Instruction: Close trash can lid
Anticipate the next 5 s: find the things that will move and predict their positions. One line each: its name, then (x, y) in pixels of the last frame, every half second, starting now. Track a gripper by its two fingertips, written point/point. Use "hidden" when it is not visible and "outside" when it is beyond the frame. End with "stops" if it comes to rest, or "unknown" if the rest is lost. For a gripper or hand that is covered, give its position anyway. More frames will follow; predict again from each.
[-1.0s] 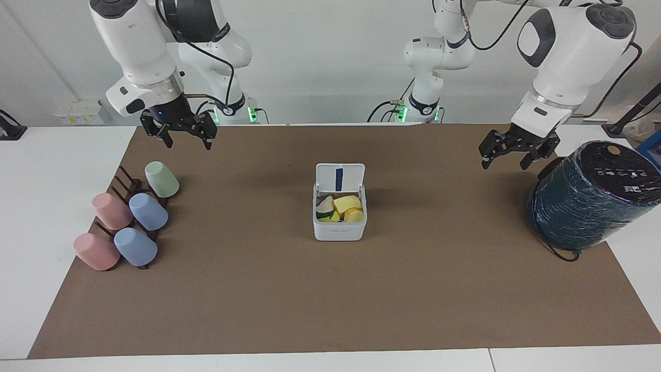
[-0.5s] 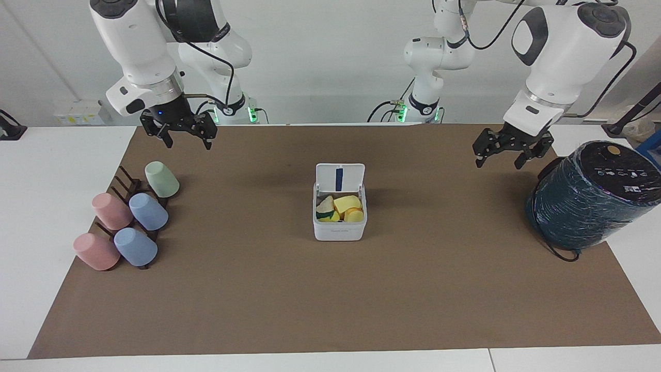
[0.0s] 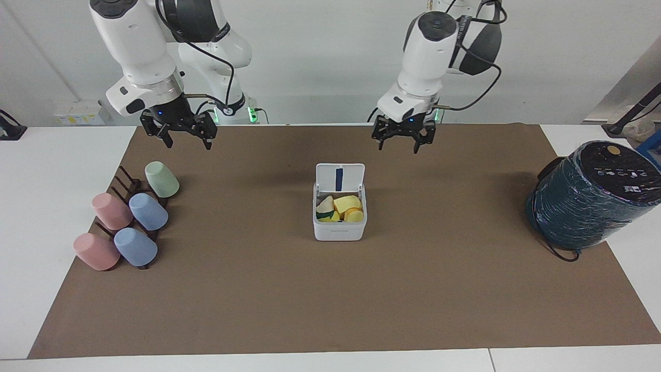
white trash can lid: (340, 178) (340, 178) (339, 180) (339, 190) (340, 201) stops
robot's left gripper: (380, 148)/(412, 151) (337, 149)/(364, 151) (339, 170)/(344, 170) (339, 191)/(342, 191) (334, 209)/(336, 209) (334, 212)/(336, 212) (337, 211)/(340, 211) (388, 202)/(392, 202) (457, 176)/(461, 177) (481, 149)/(494, 150) (473, 148)/(510, 150)

